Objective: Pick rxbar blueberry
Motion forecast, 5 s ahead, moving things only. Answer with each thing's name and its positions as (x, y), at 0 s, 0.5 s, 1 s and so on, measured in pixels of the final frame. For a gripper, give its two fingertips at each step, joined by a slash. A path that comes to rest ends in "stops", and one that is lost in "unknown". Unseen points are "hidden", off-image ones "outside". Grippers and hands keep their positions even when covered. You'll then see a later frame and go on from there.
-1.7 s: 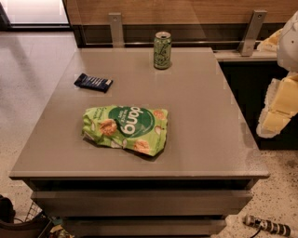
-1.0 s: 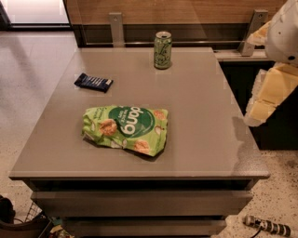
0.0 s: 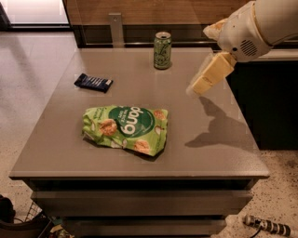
robot gripper: (191, 93)/(205, 31) (164, 90)/(184, 34) (149, 87)/(172, 35) (140, 85)/(162, 35) (120, 83)/(145, 39) (101, 85)/(128, 46) (96, 91)/(121, 54) (93, 96)/(116, 60) (91, 99)/(112, 65) (89, 101)/(109, 68) (87, 98)/(101, 73)

